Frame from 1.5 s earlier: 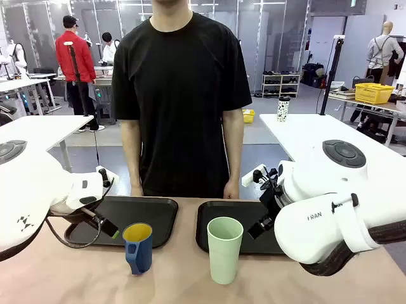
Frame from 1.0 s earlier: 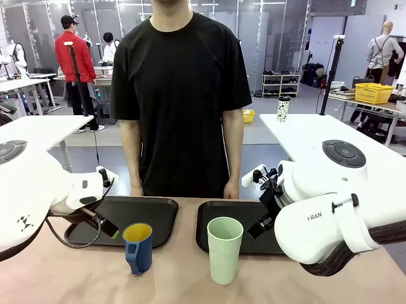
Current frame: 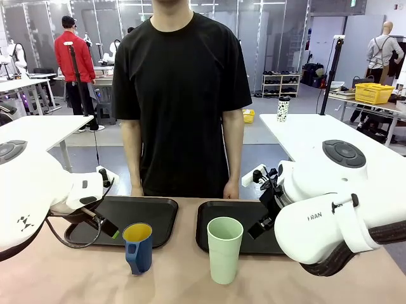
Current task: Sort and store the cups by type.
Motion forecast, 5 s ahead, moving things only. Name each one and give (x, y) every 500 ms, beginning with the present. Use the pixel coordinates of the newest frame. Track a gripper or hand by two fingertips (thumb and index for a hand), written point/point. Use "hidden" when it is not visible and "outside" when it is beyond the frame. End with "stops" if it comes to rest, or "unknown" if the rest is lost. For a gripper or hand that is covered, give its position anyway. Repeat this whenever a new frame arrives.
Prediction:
hand on the left: (141, 202)/(137, 210) (142, 202)/(137, 210) (142, 202)/(138, 210) (142, 202)/(137, 210) (141, 202)/(137, 210) (141, 202)/(136, 209) (140, 202)/(136, 209) (140, 201)/(136, 209) (141, 201)/(136, 209) (139, 200)/(134, 208) (134, 199)/(129, 207)
hand on the right: (225, 199)/(231, 205) (225, 199)/(231, 205) (225, 199)/(231, 205) (225, 199)/(231, 205) (225, 199)/(230, 205) (224, 199)/(230, 205) (224, 198)/(230, 205) (224, 198)/(230, 205) (220, 197)/(226, 203) (204, 158)/(218, 179) (198, 160)/(213, 180)
robot's left gripper: (115, 233)/(95, 220) (115, 233)/(95, 220) (120, 218)/(99, 204) (116, 198)/(93, 184) (116, 199)/(93, 185) (93, 201)/(71, 190) (86, 204)/(65, 198) (86, 206)/(65, 201) stops
robot's right gripper: (275, 219)/(253, 235) (275, 219)/(253, 235) (277, 197)/(254, 213) (286, 179)/(260, 197) (287, 180)/(260, 198) (299, 190)/(273, 203) (302, 197)/(278, 205) stops

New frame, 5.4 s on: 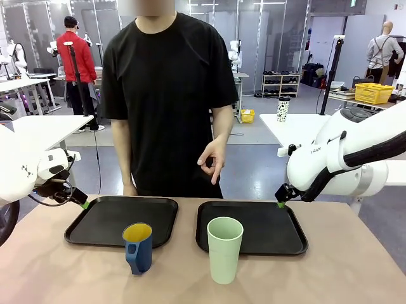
hand on the left: (136, 200)/(131, 208) (144, 201)/(140, 210) stops
hand on the right: (199, 163)/(213, 184) (201, 170)/(214, 192) (201, 169)/(213, 190) (202, 168)/(214, 189) (202, 168)/(214, 188) (202, 167)/(214, 188) (202, 167)/(213, 188) (202, 169)/(213, 189) stops
robot's right gripper: (305, 199)/(281, 204) (305, 199)/(281, 204) (314, 203)/(295, 219) (318, 207)/(316, 233) (327, 215)/(336, 243) (323, 215)/(332, 243) (292, 217)/(301, 245) (266, 230)/(278, 260) (256, 244)/(266, 273) (250, 236)/(257, 263) (249, 235)/(256, 261)

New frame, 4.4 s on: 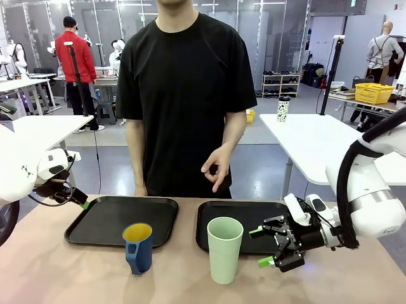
light green tumbler: (225, 250) (225, 250) (225, 250) (225, 250) (225, 250) (224, 250) (222, 251) (221, 251) (222, 244) (222, 236) (226, 224)
hand on the right: (202, 171)/(214, 192) (201, 171)/(212, 192) (200, 171)/(211, 192) (199, 172)/(210, 193) (199, 172)/(209, 193) (199, 171)/(209, 192) (199, 171)/(209, 192) (199, 171)/(209, 192) (210, 181)/(219, 196) (222, 191)/(230, 200) (229, 197)/(235, 202)
robot's right gripper: (251, 238)/(258, 265) (249, 234)/(255, 261) (246, 235)/(253, 262) (237, 239)/(245, 264) (228, 238)/(238, 263) (223, 242)/(234, 267) (214, 247)/(226, 272) (208, 247)/(220, 272) (206, 251)/(215, 269) (206, 246)/(217, 267) (214, 220)/(221, 240)

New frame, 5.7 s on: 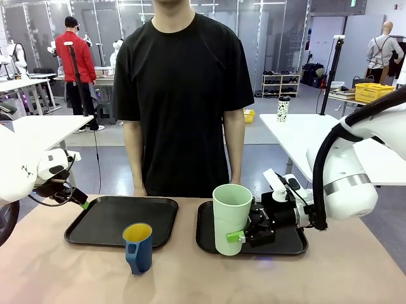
light green tumbler: (231, 219) (231, 219) (231, 219) (231, 219) (231, 219) (231, 219) (231, 219) (242, 205) (253, 186) (255, 184) (254, 191)
hand on the right: (228, 198)/(234, 203) (228, 198)/(234, 203) (226, 195)/(232, 201) (214, 181)/(221, 193) (208, 155)/(218, 175) (206, 160)/(218, 180) (205, 165)/(217, 185) (207, 168)/(218, 189) stops
robot's right gripper: (219, 216)/(226, 238) (219, 217)/(226, 238) (219, 217)/(226, 238) (219, 217)/(226, 238) (219, 217)/(226, 238) (219, 217)/(226, 238) (219, 217)/(226, 238) (233, 203)/(237, 221) (248, 183)/(249, 196) (249, 182)/(249, 194) (248, 190)/(248, 202)

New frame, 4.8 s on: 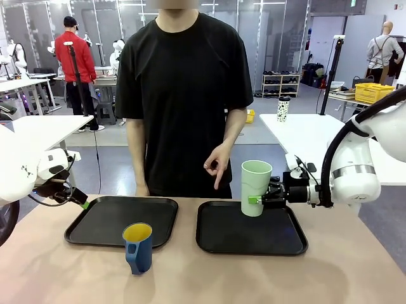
light green tumbler: (255, 187) (251, 196) (249, 203) (249, 204) (250, 204) stops
hand on the left: (148, 201)/(143, 210) (147, 201)/(142, 209) (147, 201)/(142, 209) (146, 201)/(141, 210) (146, 202)/(141, 210) (147, 203)/(141, 211) (147, 203)/(142, 210) (148, 202)/(143, 210) (150, 194)/(141, 208) (153, 186)/(140, 205) (155, 178)/(139, 203)
hand on the right: (205, 167)/(216, 189) (204, 167)/(214, 188) (203, 167)/(214, 189) (214, 182)/(222, 196) (226, 197)/(233, 201) (230, 197)/(237, 200) (230, 197)/(237, 201) (231, 197)/(238, 201) (228, 195)/(233, 199) (225, 193)/(229, 197) (222, 191)/(225, 195)
robot's right gripper: (248, 185)/(248, 198) (245, 195)/(245, 208) (244, 200)/(243, 213) (245, 201)/(244, 215) (251, 202)/(250, 216) (263, 204)/(261, 218) (283, 206)/(281, 220) (289, 207)/(287, 221) (288, 209)/(287, 223) (288, 209)/(287, 223) (301, 209)/(299, 227)

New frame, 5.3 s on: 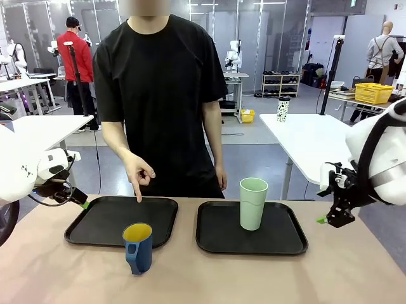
hand on the left: (154, 177)/(140, 202) (156, 179)/(141, 204) (160, 180)/(143, 205) (164, 182)/(145, 206) (163, 183)/(144, 206) (160, 183)/(141, 206) (161, 183)/(142, 206) (163, 182)/(144, 206) (163, 181)/(144, 204) stops
hand on the right: (221, 187)/(223, 191) (221, 189)/(224, 193) (226, 193)/(231, 197) (232, 196)/(238, 200) stops
robot's left gripper: (86, 206)/(65, 201) (86, 206)/(65, 201) (85, 207)/(65, 202) (52, 225)/(47, 205) (52, 240)/(64, 214) (48, 245)/(63, 219) (51, 245)/(65, 220) (77, 256)/(89, 230) (97, 244)/(106, 218) (103, 241)/(113, 216) (105, 241)/(115, 218)
robot's right gripper: (319, 197)/(318, 221) (338, 207)/(340, 234) stops

